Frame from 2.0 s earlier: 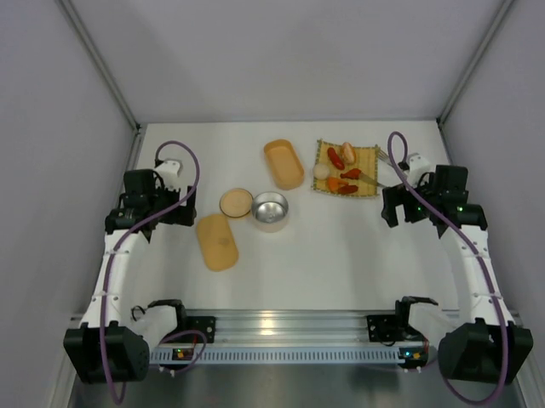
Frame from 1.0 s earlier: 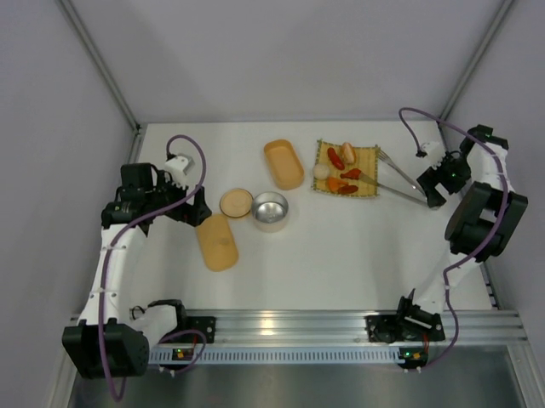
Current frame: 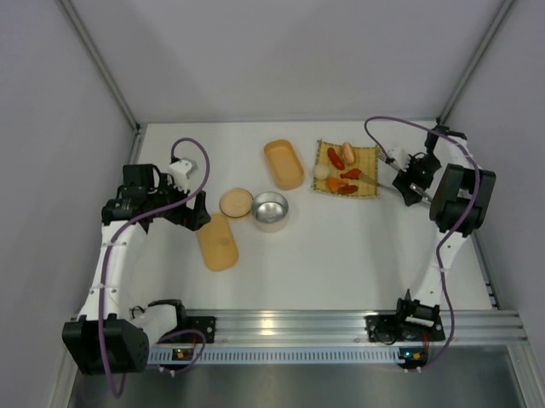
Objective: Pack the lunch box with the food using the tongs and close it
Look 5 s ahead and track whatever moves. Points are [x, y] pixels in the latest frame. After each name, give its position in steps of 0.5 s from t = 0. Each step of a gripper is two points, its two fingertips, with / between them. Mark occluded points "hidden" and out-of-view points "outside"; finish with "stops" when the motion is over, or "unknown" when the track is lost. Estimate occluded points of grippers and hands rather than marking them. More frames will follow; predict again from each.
metal tongs: [395, 179] [397, 179] [403, 174] [407, 164] [392, 159] [378, 156] [377, 156] [375, 158] [372, 157] [372, 156] [368, 158]
robot's right gripper: [407, 205]/[415, 187] [407, 198]/[411, 189] [420, 184]/[422, 179] [413, 175]/[416, 170] [395, 170]/[401, 166] [381, 166]/[388, 163] [377, 168]/[386, 165] [375, 170]/[384, 167] [375, 162]/[384, 160] [372, 164]/[383, 162] [365, 168]/[376, 165]

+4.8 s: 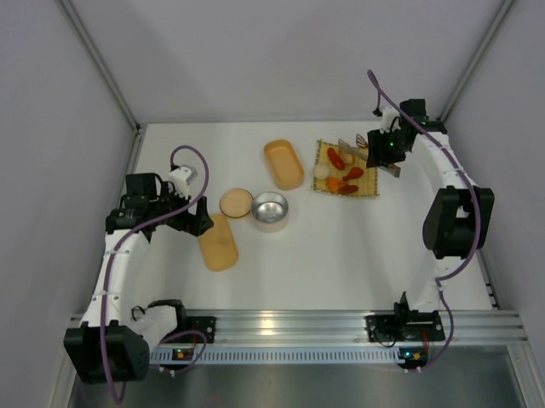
metal tongs: [369, 156] [366, 162] [355, 170] [325, 188] [309, 203] [305, 208] [300, 208] [298, 206] [297, 206] [296, 207] [296, 196]
orange and cream food piece: [348, 153] [348, 153] [331, 161] [288, 183] [268, 200] [267, 208] [265, 208] [263, 207] [263, 209] [263, 213] [263, 214]
robot's right gripper: [367, 166]/[379, 164] [366, 172]/[376, 169] [368, 167]/[375, 166] [337, 180]/[341, 175] [316, 216]/[319, 210] [313, 219]/[316, 214] [308, 216]/[312, 211] [306, 213]/[309, 207] [307, 216]/[311, 210] [305, 219]/[310, 211] [303, 208]/[309, 199]

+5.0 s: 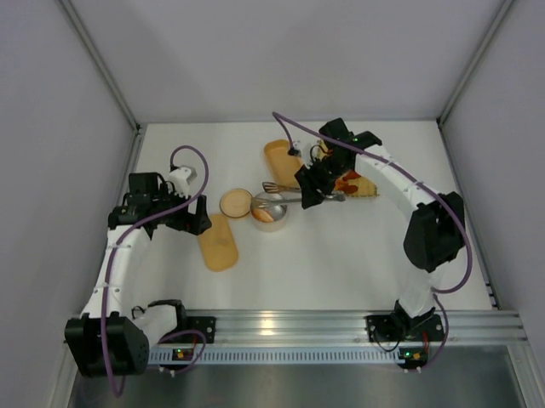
metal tongs: [295, 196] [329, 167] [351, 165] [349, 171] [349, 173] [351, 168] [331, 172] [318, 192] [310, 202] stops
round white bun: hidden [321, 171] [321, 171] [321, 171] [321, 171] [318, 162] [294, 166] [277, 192] [271, 206] stops
robot's right gripper: [304, 206]/[310, 197] [336, 179]/[345, 171] [354, 176]/[366, 170] [353, 183]/[364, 178] [353, 183]/[361, 180] [355, 177]/[360, 174] [337, 182]/[341, 179] [319, 205]/[323, 201] [318, 212]/[321, 207] stops

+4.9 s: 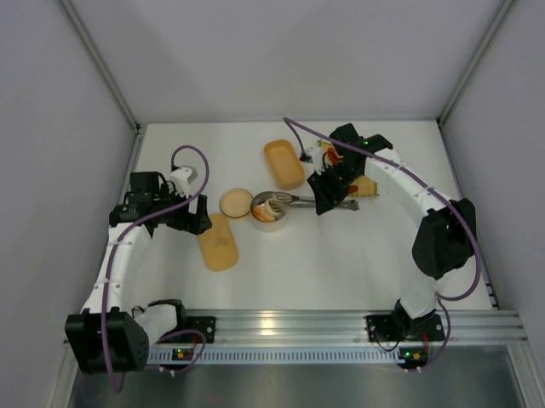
metal tongs: [310, 202] [310, 202] [324, 180] [364, 158] [360, 158] [355, 159] [355, 167] [352, 161] [324, 159] [308, 161] [308, 172]
red sausage: [336, 159] [336, 159] [336, 159] [336, 159] [336, 159] [336, 159] [336, 159] [331, 154] [298, 152] [282, 155] [282, 167]
robot's right gripper: [318, 213]/[323, 207] [317, 214]/[324, 206] [323, 195]/[331, 189] [367, 169]/[377, 165] [361, 169]/[373, 165] [356, 169]/[366, 165] [358, 177]/[364, 174] [355, 171]/[360, 169] [319, 158]/[324, 156] [311, 171]/[316, 170] [310, 182]/[315, 181]

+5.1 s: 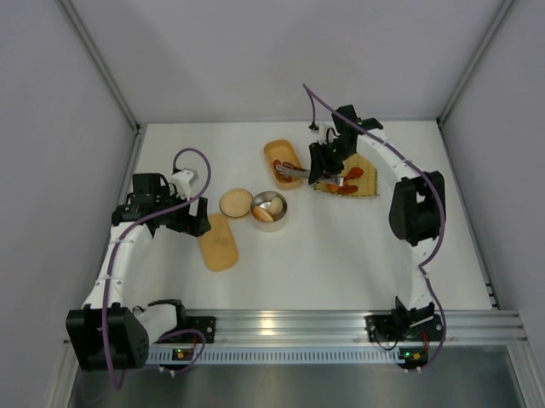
metal tongs: [308, 175] [307, 174] [343, 147] [380, 183] [389, 181] [388, 178] [386, 176] [381, 175] [380, 174] [371, 166] [328, 160]
reddish chicken drumstick: [353, 173] [353, 173] [353, 173] [353, 173] [353, 173] [353, 173] [353, 173] [351, 172] [351, 170] [341, 160] [297, 153]
robot's right gripper: [309, 183]/[315, 182] [308, 183]/[315, 181] [346, 159]/[353, 156] [382, 194]/[390, 189] [391, 192]/[402, 186] [391, 187]/[401, 181] [387, 187]/[397, 181] [385, 184]/[391, 180] [383, 184]/[389, 181] [380, 175]/[386, 172] [332, 168]/[338, 164]

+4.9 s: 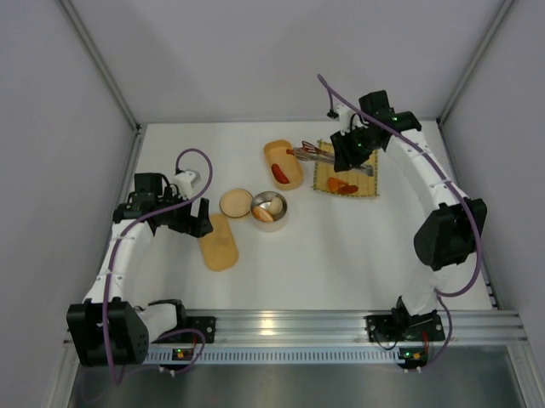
metal tongs: [330, 160] [314, 158] [307, 156] [302, 155] [304, 154] [358, 163] [381, 190] stops
reddish chicken drumstick: [299, 153] [288, 152] [284, 152] [281, 152] stops
robot's right gripper: [336, 169]/[342, 166] [316, 166]/[322, 163] [310, 167]/[316, 164] [305, 167]/[313, 162] [306, 163]/[314, 158] [365, 180]/[373, 175] [387, 200]/[394, 194] [386, 203]/[394, 196] stops

